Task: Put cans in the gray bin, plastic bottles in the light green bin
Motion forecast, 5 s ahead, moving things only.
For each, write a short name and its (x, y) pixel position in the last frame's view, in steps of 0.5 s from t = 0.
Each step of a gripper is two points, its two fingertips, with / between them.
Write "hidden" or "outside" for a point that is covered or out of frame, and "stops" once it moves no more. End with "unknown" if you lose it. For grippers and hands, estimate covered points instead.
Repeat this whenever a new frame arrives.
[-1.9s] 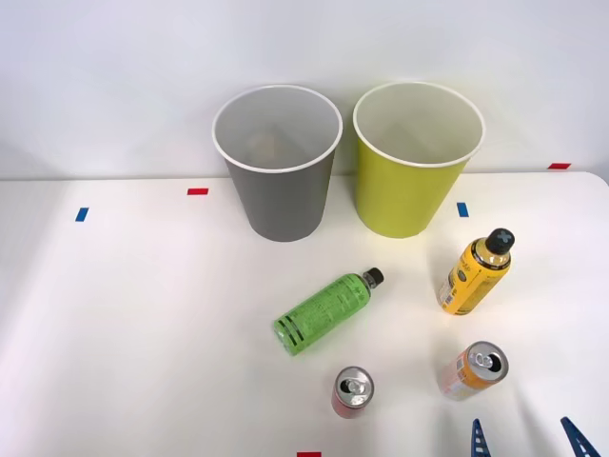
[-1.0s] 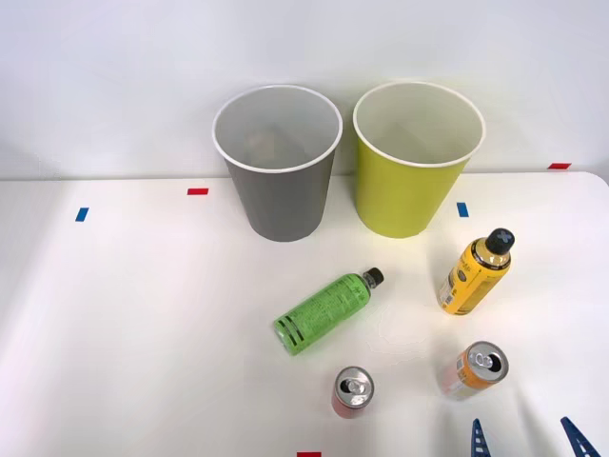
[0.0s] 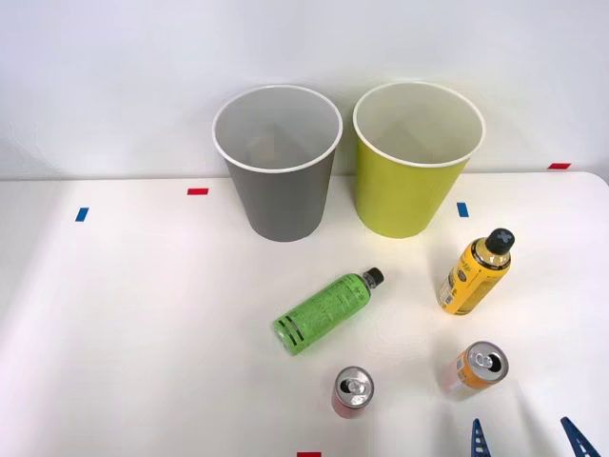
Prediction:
robot's right gripper: (481, 425)/(562, 423) (481, 425)/(562, 423) (481, 425)/(562, 423) (481, 425)/(562, 423) (483, 425)/(560, 425) (484, 431)/(553, 426) (484, 431)/(553, 425) (457, 399)/(522, 386) (448, 376)/(512, 362) (444, 361)/(507, 346) (443, 364)/(506, 347)

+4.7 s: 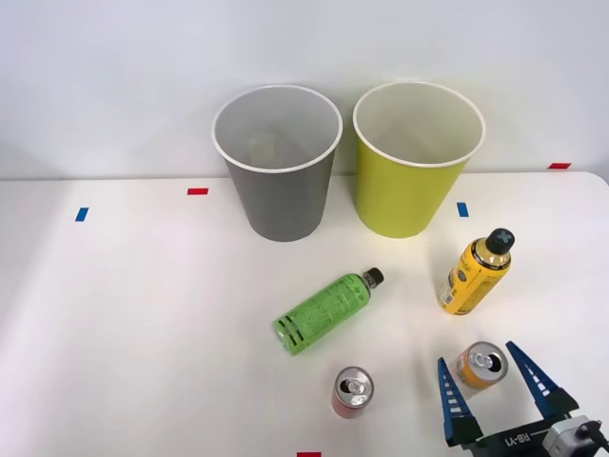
orange and pink can: (474, 371) (475, 371) (477, 371) (481, 372) (475, 354) (447, 296) (407, 212) (356, 129) (304, 65) (276, 67) (269, 113)
robot's right gripper: (445, 363)/(508, 347) (441, 362)/(504, 346) (453, 358)/(487, 348) (468, 353)/(469, 353) (469, 337)/(470, 336) (441, 276)/(442, 276) (399, 191)/(400, 190) (344, 103)/(346, 103) (295, 39)/(297, 39) (265, 41)/(266, 40) (241, 48)/(279, 40)

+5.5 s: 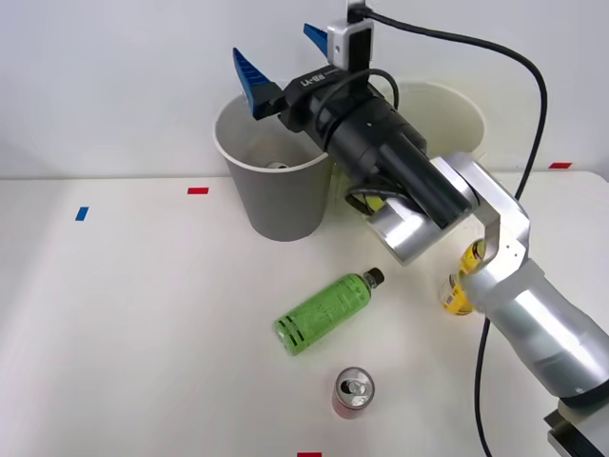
robot's right gripper: (239, 51)/(303, 29) (278, 91)/(344, 65) (360, 157)/(426, 130) (444, 211)/(510, 191) (480, 251)/(548, 238) (503, 268)/(575, 262) (514, 316)/(583, 318) (517, 363)/(593, 366) (502, 404)/(577, 406) (484, 429)/(563, 425) (480, 440)/(559, 434)

